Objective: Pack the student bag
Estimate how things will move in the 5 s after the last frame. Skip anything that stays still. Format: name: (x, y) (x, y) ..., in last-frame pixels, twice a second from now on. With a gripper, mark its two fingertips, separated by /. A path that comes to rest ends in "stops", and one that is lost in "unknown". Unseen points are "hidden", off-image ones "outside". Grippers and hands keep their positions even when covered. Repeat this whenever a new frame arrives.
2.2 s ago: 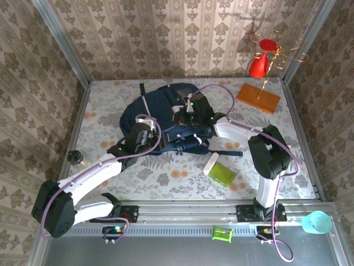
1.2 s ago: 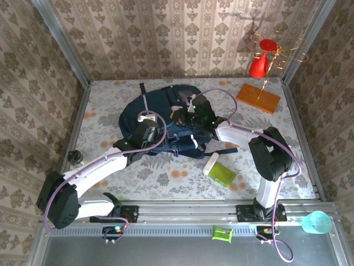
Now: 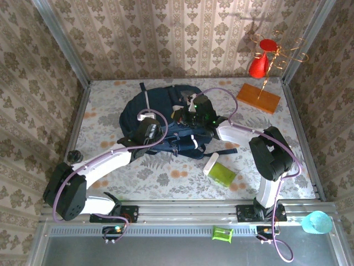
navy blue backpack: (165, 120) (166, 120) (168, 120) (171, 120) (173, 119) (173, 117) (173, 117) (174, 118) (178, 117) (178, 120) (178, 121)
left gripper: (162, 136)/(161, 140) (162, 138)/(161, 142) (160, 138)/(159, 142) (155, 137)/(154, 141) (159, 138)/(158, 143) (169, 141)/(168, 145) (170, 142)/(169, 146) (168, 142)/(166, 146) (165, 140)/(163, 143) (171, 142)/(169, 146) (171, 142)/(169, 146)
right gripper: (172, 115)/(175, 121) (172, 115)/(175, 121) (174, 115)/(176, 121) (177, 115)/(179, 120) (181, 110)/(183, 115) (182, 108)/(184, 114) (178, 120)/(180, 126) (185, 120)/(187, 125) (192, 114)/(194, 119) (191, 122)/(192, 128) (191, 126)/(194, 131)

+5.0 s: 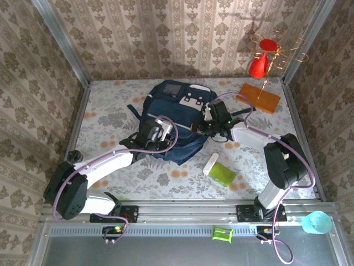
navy blue backpack: (178, 121) (180, 121) (181, 121) (181, 121) (181, 121) (183, 120) stops
left gripper: (171, 142)/(169, 146) (167, 142)/(165, 146) (166, 142)/(164, 146) (166, 143)/(165, 146) (164, 140)/(163, 144) (159, 134)/(158, 137) (159, 126)/(157, 129) (164, 116)/(165, 125) (178, 105)/(186, 125) (179, 107)/(183, 120) (178, 108)/(178, 113)
right gripper: (191, 126)/(194, 131) (199, 121)/(201, 126) (202, 117)/(204, 123) (201, 123)/(203, 128) (203, 122)/(205, 127) (205, 117)/(206, 121) (206, 116)/(207, 120) (206, 113)/(207, 117) (205, 109)/(206, 112) (205, 119)/(205, 126) (207, 136)/(205, 147)

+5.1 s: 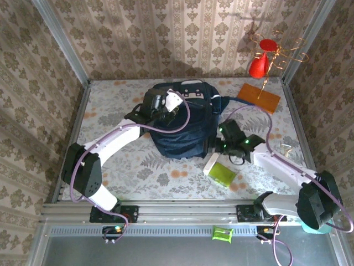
navy blue backpack: (183, 119) (182, 119) (182, 120) (178, 123) (176, 125) (176, 126) (175, 126) stops
white rectangular case: (211, 164) (212, 160) (213, 155) (193, 136) (176, 119) (170, 115) (169, 114) stops
green notebook: (222, 174) (223, 174) (223, 174) (223, 173) (223, 173) (223, 173) (224, 174) (224, 174) (225, 175) (217, 160) (210, 135)
left gripper: (178, 109)/(176, 111) (177, 109)/(176, 111) (177, 109)/(175, 111) (174, 106)/(173, 109) (171, 104)/(170, 107) (170, 104)/(169, 106) (167, 103)/(166, 106) (165, 102)/(164, 105) stops
right gripper: (207, 140)/(205, 152) (208, 143)/(208, 154) (209, 147)/(212, 156) (193, 129)/(197, 137) (178, 113)/(183, 120) (173, 109)/(178, 114) (190, 128)/(193, 136) (208, 147)/(208, 157) (226, 166)/(223, 178) (225, 157)/(222, 166) (220, 134)/(218, 142)

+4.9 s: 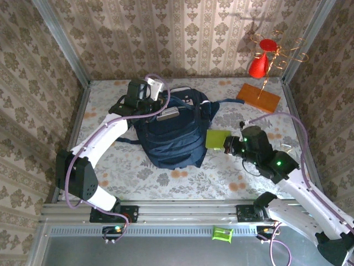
green notebook: (218, 139) (180, 120) (170, 115) (173, 114) (173, 115) (174, 119) (174, 123) (174, 126) hidden hidden hidden
left gripper: (163, 101)/(161, 104) (163, 101)/(161, 104) (162, 101)/(161, 104) (161, 101)/(160, 104) (162, 102)/(161, 104) (165, 106)/(164, 109) (168, 110)/(166, 113) (171, 121)/(170, 124) (177, 124)/(174, 132) (184, 121)/(178, 136) (167, 119)/(161, 131)
right gripper: (227, 139)/(225, 146) (191, 116)/(190, 122) (181, 111)/(180, 117) (182, 110)/(181, 117) (183, 111)/(182, 120) (190, 117)/(189, 126) (196, 122)/(195, 133) (197, 115)/(196, 123) (198, 112)/(198, 120) (204, 118)/(203, 127) (197, 126)/(196, 132)

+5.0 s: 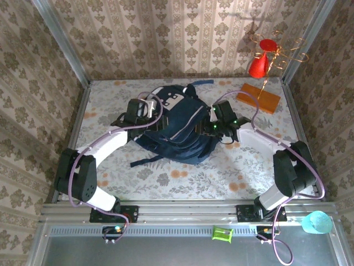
left gripper: (167, 119)/(161, 131) (169, 122)/(164, 134) (170, 125)/(166, 134) (170, 127)/(167, 134) (171, 128)/(168, 134) (171, 128)/(168, 135) (171, 129)/(168, 135) (168, 130)/(165, 136) (166, 131)/(163, 138) (171, 131)/(165, 144) (185, 139)/(186, 148)
right gripper: (197, 126)/(196, 132) (197, 119)/(197, 126) (184, 130)/(184, 140) (168, 144)/(168, 154) (168, 144)/(168, 151) (167, 144)/(168, 149) (171, 146)/(171, 150) (183, 147)/(183, 152) (192, 143)/(192, 148) stops

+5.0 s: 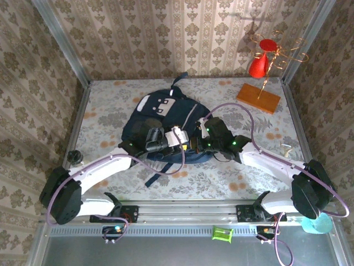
navy blue backpack: (170, 126) (170, 126) (171, 127) (173, 128) (172, 131) (171, 132) (169, 133) (168, 134) (168, 134) (174, 132) (173, 132)
left gripper: (185, 139)/(186, 148) (190, 141)/(190, 147) (185, 138)/(185, 147) (172, 131)/(174, 146) (182, 130)/(183, 144) (187, 134)/(186, 141) (178, 136)/(178, 141) (170, 136)/(169, 140) (170, 136)/(169, 140) (170, 134)/(169, 139) (158, 120)/(164, 136)
right gripper: (191, 142)/(191, 147) (194, 141)/(194, 146) (197, 138)/(197, 143) (200, 132)/(200, 137) (197, 131)/(198, 136) (198, 133)/(199, 138) (198, 131)/(199, 136) (196, 127)/(197, 132) (197, 126)/(197, 131) (215, 121)/(215, 129) (223, 117)/(224, 127)

